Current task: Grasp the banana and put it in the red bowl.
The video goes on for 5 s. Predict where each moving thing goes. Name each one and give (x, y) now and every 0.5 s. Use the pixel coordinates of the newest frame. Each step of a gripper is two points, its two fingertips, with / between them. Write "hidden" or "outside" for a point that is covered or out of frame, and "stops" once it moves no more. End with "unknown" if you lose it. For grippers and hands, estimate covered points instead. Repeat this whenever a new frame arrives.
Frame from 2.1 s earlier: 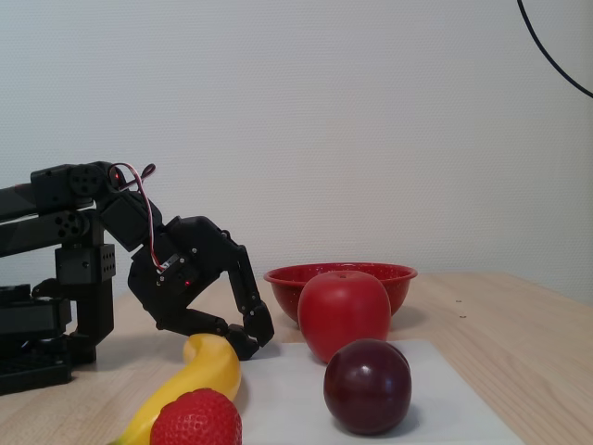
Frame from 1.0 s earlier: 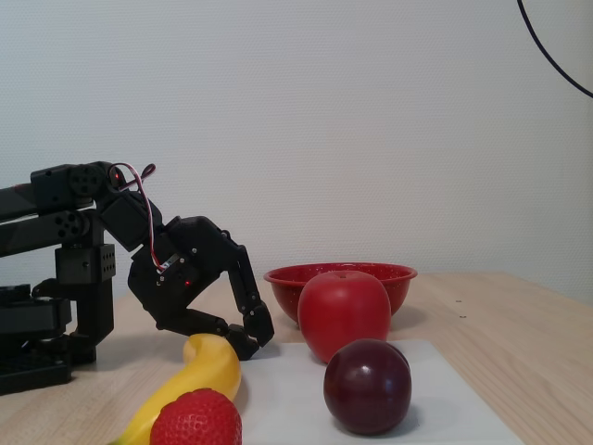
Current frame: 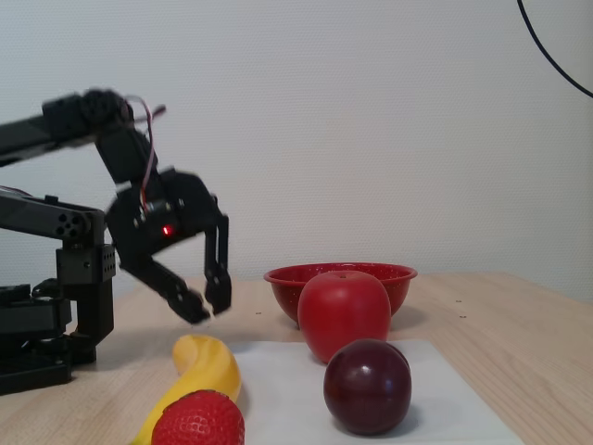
yellow banana: (196, 386) (196, 386) (196, 386) (196, 386) (196, 386) (196, 386) (196, 386) (194, 389) (186, 367) (190, 311) (247, 251)
red strawberry: (198, 426) (198, 426) (198, 426) (198, 426) (198, 426) (198, 426) (198, 426) (215, 430) (228, 431) (228, 429) (223, 430)
black robot gripper: (203, 321)/(220, 312) (185, 252)/(201, 246) (181, 255)/(196, 252) (161, 292)/(223, 285) (142, 329)/(250, 319) (140, 360)/(265, 353) (142, 390)/(277, 388) (163, 397)/(266, 399) (175, 371)/(253, 375) (180, 312)/(261, 319) (226, 256)/(304, 260)

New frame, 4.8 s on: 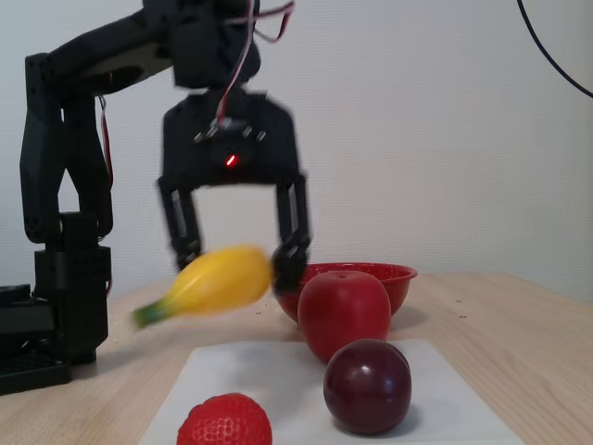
yellow banana: (215, 283) (294, 204) (300, 193) (334, 224) (372, 253) (385, 262) (387, 262) (391, 254) stops
black robot gripper: (196, 283)/(282, 293) (271, 216)/(337, 210) (284, 211)/(333, 192) (324, 246)/(361, 216) (320, 270)/(366, 233) (309, 253)/(347, 224) (304, 212)/(321, 203) (284, 172)/(297, 164) (238, 218)/(253, 207) (274, 297)/(286, 283) (268, 331)/(280, 318)

